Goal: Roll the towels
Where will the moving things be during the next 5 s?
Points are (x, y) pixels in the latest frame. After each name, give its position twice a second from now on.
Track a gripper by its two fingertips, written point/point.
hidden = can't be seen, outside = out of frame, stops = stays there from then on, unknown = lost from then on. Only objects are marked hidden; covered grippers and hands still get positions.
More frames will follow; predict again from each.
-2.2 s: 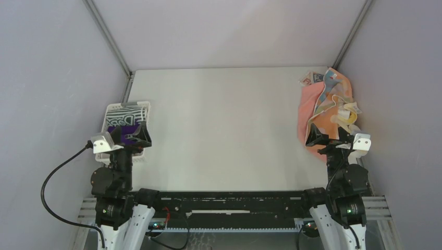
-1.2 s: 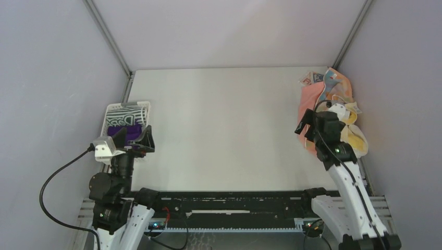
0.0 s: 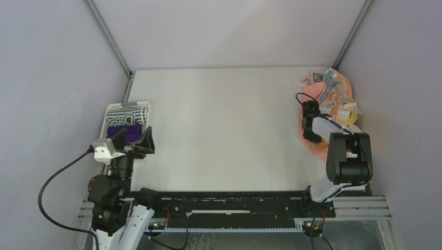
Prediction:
orange polka-dot towel: (331, 110) (322, 105) (269, 96) (214, 132) (225, 122) (244, 107) (235, 124) (235, 124) (235, 124) (236, 124) (238, 127)
robot's left gripper: (126, 126)/(149, 125) (127, 126)/(149, 125) (126, 126)/(149, 125) (131, 125)/(153, 123) (138, 121)/(160, 119) (142, 124)/(163, 121) (163, 134)/(181, 130) (169, 146)/(184, 137) (169, 148)/(184, 138) (170, 149)/(183, 138) (176, 148)/(185, 139)
robot's right gripper: (314, 141)/(317, 142) (325, 117)/(325, 118) (262, 58)/(262, 58) (225, 102)/(225, 102) (236, 58)/(236, 58) (204, 104)/(205, 103) (215, 123)/(223, 120) (265, 123)/(274, 124) (269, 128)/(276, 130) (271, 127)/(272, 127) (279, 113)/(279, 113)

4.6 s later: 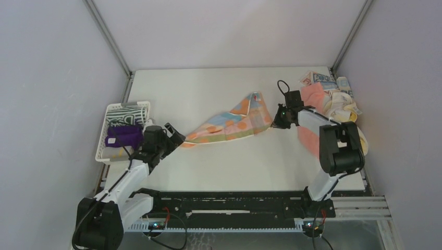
orange polka-dot towel: (236, 124) (239, 128) (239, 128) (235, 107) (234, 97) (239, 107) (240, 109) (240, 109) (240, 109) (238, 111) (228, 116)
robot's left gripper: (170, 148)/(183, 137) (177, 149)/(187, 139) (188, 144)/(195, 136) (194, 126)/(194, 126) (170, 75)/(172, 74) (169, 144)/(175, 138) (177, 124)/(186, 117) (190, 115)/(197, 109) (193, 109)/(197, 104) (190, 109)/(190, 109) (168, 94)/(168, 94)
robot's right gripper: (273, 125)/(273, 125) (280, 115)/(280, 115) (278, 118)/(278, 118) (282, 111)/(282, 111) (293, 74)/(293, 74) (277, 136)/(277, 136) (278, 137)/(278, 137) (276, 138)/(276, 138) (275, 138)/(276, 138) (280, 137)/(280, 137) (288, 114)/(288, 114)

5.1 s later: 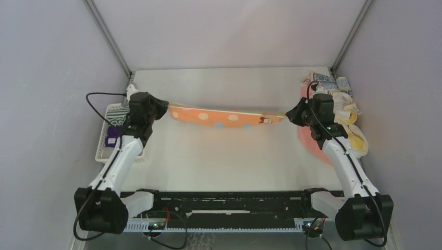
orange polka-dot towel: (224, 117) (226, 135) (228, 148) (229, 135) (229, 133) (228, 137) (228, 140) (227, 143) (228, 140) (229, 134) (230, 135)
robot's left gripper: (166, 102)/(166, 102) (150, 126)/(150, 126) (166, 133)/(166, 133) (177, 111)/(177, 111) (176, 118)/(176, 118) (173, 135)/(173, 135) (173, 141)/(173, 141) (171, 148)/(171, 148) (172, 149)/(172, 149) (176, 136)/(176, 136) (175, 138)/(175, 138)
robot's right gripper: (288, 114)/(288, 114) (296, 122)/(296, 122) (289, 124)/(289, 124) (283, 110)/(283, 110) (285, 115)/(285, 115) (283, 137)/(284, 137) (284, 143)/(284, 143) (282, 147)/(282, 147) (281, 150)/(282, 150) (285, 135)/(285, 135) (286, 141)/(286, 141)

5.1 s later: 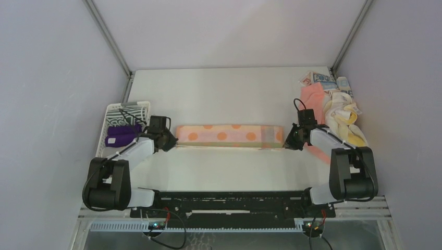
robot's left gripper: (175, 143)/(175, 143) (174, 145)/(174, 145) (164, 140)/(174, 132) (182, 126)/(188, 121) (180, 127)/(185, 123) (176, 124)/(183, 117) (177, 140)/(184, 134) stops
robot's right gripper: (285, 146)/(285, 146) (284, 147)/(285, 148) (279, 137)/(286, 140) (263, 121)/(267, 125) (271, 121)/(273, 125) (260, 129)/(264, 132) (270, 141)/(275, 145) (279, 140)/(284, 143) (279, 151)/(281, 152) (280, 146)/(283, 147) (274, 143)/(277, 145)

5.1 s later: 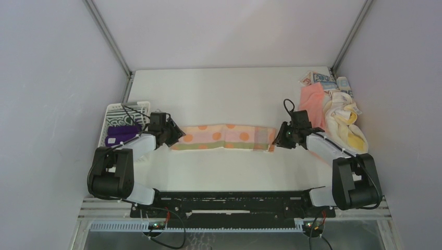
orange polka-dot towel: (223, 137) (223, 137) (224, 138) (226, 138) (227, 138) (227, 138) (227, 138) (227, 138) (226, 138) (225, 138) (235, 138)
robot's left gripper: (178, 140)/(184, 134) (178, 140)/(184, 134) (178, 140)/(184, 134) (179, 140)/(186, 135) (179, 141)/(186, 136) (178, 141)/(185, 136) (178, 142)/(185, 136) (178, 142)/(185, 136) (178, 142)/(185, 136) (178, 142)/(185, 137) (189, 145)/(197, 140)
robot's right gripper: (273, 143)/(276, 145) (271, 148)/(274, 149) (275, 148)/(275, 148) (284, 145)/(284, 145) (286, 137)/(289, 138) (271, 141)/(274, 142) (277, 140)/(280, 142) (275, 134)/(283, 136) (273, 139)/(281, 140) (275, 139)/(275, 139) (291, 136)/(291, 136)

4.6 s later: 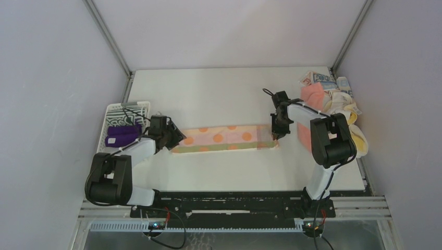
orange polka-dot towel: (225, 138) (238, 138) (239, 138) (234, 139) (231, 140) (227, 140) (224, 141) (223, 141) (224, 141) (228, 139) (234, 138)
robot's left gripper: (178, 143)/(185, 137) (191, 146)/(200, 139) (184, 144)/(192, 137) (189, 146)/(194, 142) (194, 145)/(195, 145) stops
robot's right gripper: (276, 139)/(277, 139) (297, 134)/(297, 134) (279, 127)/(279, 127) (252, 131)/(252, 131) (240, 131)/(240, 130) (225, 132)/(225, 132) (214, 133)/(214, 133) (214, 139)/(214, 139) (218, 138)/(218, 138) (246, 125)/(247, 124) (267, 120)/(267, 120)

